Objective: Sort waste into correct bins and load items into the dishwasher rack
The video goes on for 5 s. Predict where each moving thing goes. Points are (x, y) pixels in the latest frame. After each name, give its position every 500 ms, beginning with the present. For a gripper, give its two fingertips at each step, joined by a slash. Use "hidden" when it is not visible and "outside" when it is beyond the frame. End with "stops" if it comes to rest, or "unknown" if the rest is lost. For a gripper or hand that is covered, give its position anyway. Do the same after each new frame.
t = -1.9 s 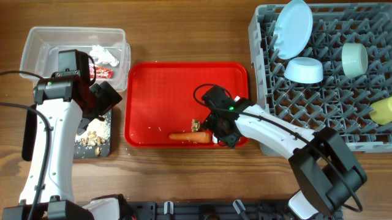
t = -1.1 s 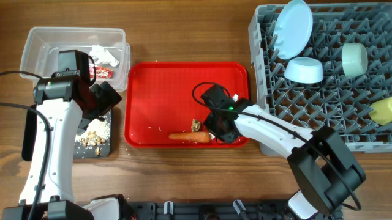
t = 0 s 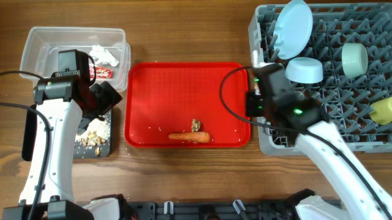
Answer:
orange carrot: (190, 137) (190, 137) (190, 137) (190, 137) (190, 137) (190, 137) (185, 136) (165, 130) (144, 125) (102, 123) (68, 133)
white plastic spoon: (256, 76) (267, 86) (271, 93) (279, 98) (279, 98) hidden hidden hidden hidden hidden hidden
robot's left gripper: (88, 123)/(114, 101) (106, 119)/(132, 99) (137, 120)/(165, 102) (162, 131)/(186, 111) (177, 137)/(197, 115) (182, 143)/(200, 123) (187, 134)/(196, 124) (189, 124)/(190, 123) (163, 117)/(165, 116) (96, 118)/(97, 115) (54, 134)/(55, 132)
robot's right gripper: (253, 97)/(255, 97) (268, 105)/(270, 105) (273, 105)/(274, 105) (272, 109)/(283, 108) (269, 105)/(284, 105) (265, 98)/(284, 96) (265, 99)/(284, 98) stops

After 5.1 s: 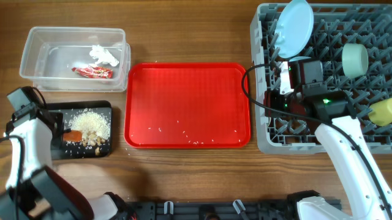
orange carrot: (62, 136) (65, 148) stops
robot's left gripper: (55, 137)/(56, 135) (60, 151)/(63, 131) (74, 117)/(86, 94) (127, 133)/(156, 124) (109, 127)/(141, 119) (93, 133)/(128, 126) (94, 137)/(128, 130) stops
robot's right gripper: (265, 102)/(284, 101) (265, 102)/(284, 101) (260, 96)/(281, 94) (249, 98)/(278, 98) (264, 104)/(295, 103) (271, 121)/(303, 119) (271, 121)/(302, 119) (275, 125)/(307, 123) (278, 110)/(310, 108) (272, 113)/(305, 110) (272, 113)/(305, 110)

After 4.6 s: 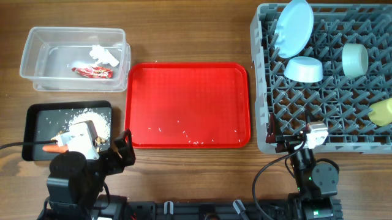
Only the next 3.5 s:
robot's left gripper: (95, 138)/(128, 131) (95, 138)/(128, 131) (94, 139)/(128, 131) (99, 125)/(129, 119) (107, 117)/(137, 116) stops

